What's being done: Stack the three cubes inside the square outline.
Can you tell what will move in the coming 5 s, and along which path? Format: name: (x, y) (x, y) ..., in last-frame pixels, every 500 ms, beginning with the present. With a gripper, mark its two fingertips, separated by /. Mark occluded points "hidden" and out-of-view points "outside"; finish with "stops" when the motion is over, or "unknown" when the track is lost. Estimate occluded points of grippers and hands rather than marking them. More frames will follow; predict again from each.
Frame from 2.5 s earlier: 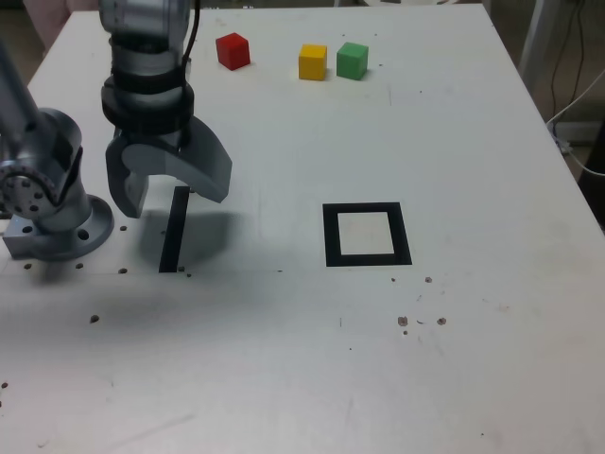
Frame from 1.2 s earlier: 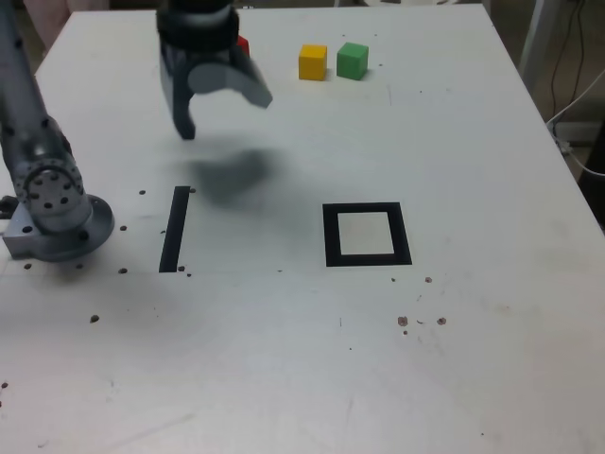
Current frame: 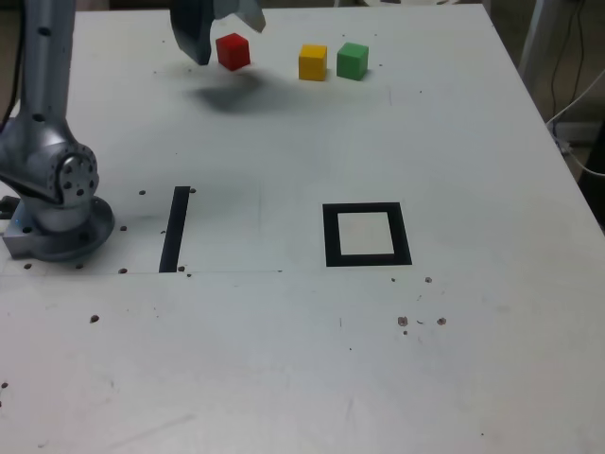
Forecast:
red cube: (233, 51) (233, 51) (233, 51) (233, 52) (234, 50) (260, 50) (295, 99) (324, 162) (349, 198) (360, 214) (366, 220)
gripper: (249, 52)/(197, 58) (260, 56)/(212, 58) (241, 66)/(220, 66) (237, 66)/(221, 66) (238, 66)/(222, 66) (270, 57)/(252, 56) (302, 112)/(279, 109) (330, 179)/(305, 176) (357, 223)/(332, 220) (367, 235)/(343, 232) (417, 244)/(341, 233)

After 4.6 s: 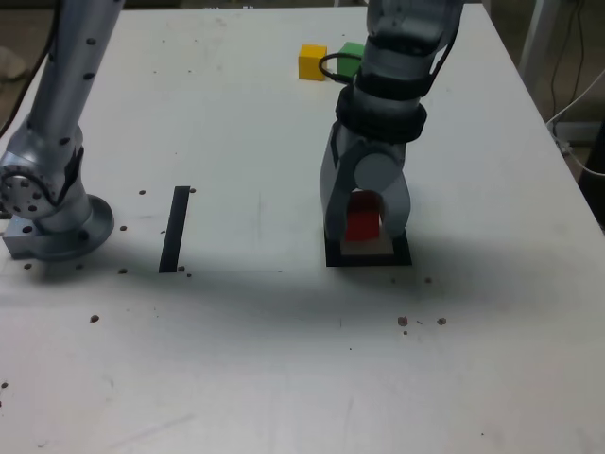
yellow cube: (313, 62) (313, 62) (313, 62) hidden (313, 62) (313, 62) (313, 62) (307, 65) (299, 66) (298, 67) (320, 85)
gripper: (371, 236)/(344, 233) (417, 244)/(340, 233) (401, 192)/(321, 185) (350, 109)/(278, 102) (325, 75)/(260, 67) (324, 63)/(265, 54) (330, 72)/(275, 61) (316, 81)/(279, 73) (299, 79)/(283, 75) (302, 74)/(285, 70) (326, 100)/(306, 95)

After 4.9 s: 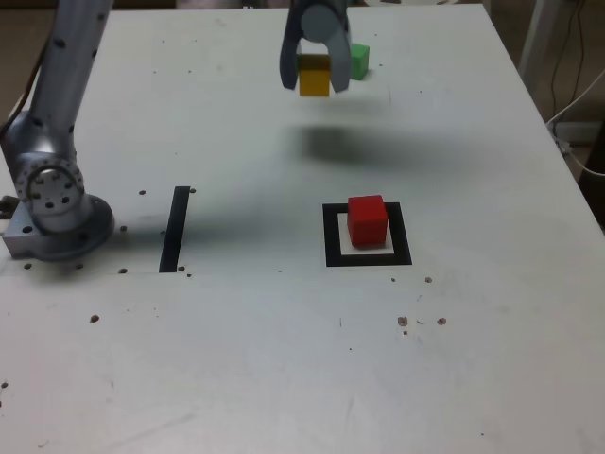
yellow cube: (314, 75) (342, 126) (363, 166) (367, 185) (368, 196) stops
gripper: (320, 90)/(300, 85) (349, 142)/(326, 136) (371, 186)/(346, 181) (377, 211)/(353, 206) (426, 227)/(345, 208) (430, 202)/(346, 186) (392, 102)/(317, 96) (384, 48)/(317, 40) (385, 58)/(325, 49) (371, 85)/(335, 79) (352, 84)/(334, 81)

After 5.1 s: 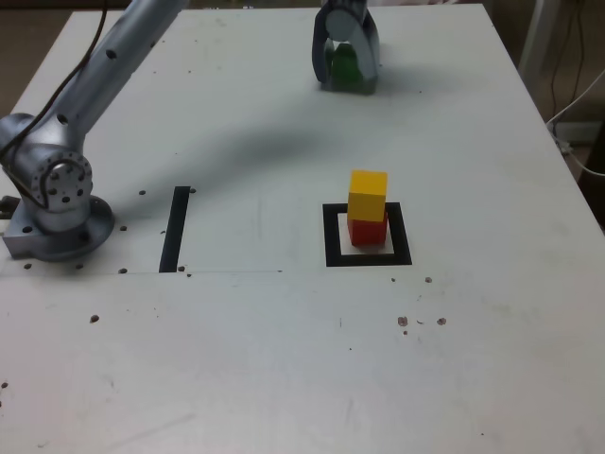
green cube: (348, 62) (347, 60) (347, 54) (350, 63) (355, 99) (356, 138) (358, 162) (362, 166) (367, 170) stops
gripper: (352, 84)/(334, 81) (353, 86)/(336, 83) (356, 78)/(337, 75) (359, 88)/(336, 84) (367, 134)/(341, 129) (360, 175)/(334, 168) (369, 201)/(343, 195) (428, 217)/(341, 194) (431, 200)/(339, 179) (349, 160)/(257, 145) (243, 179)/(159, 163)

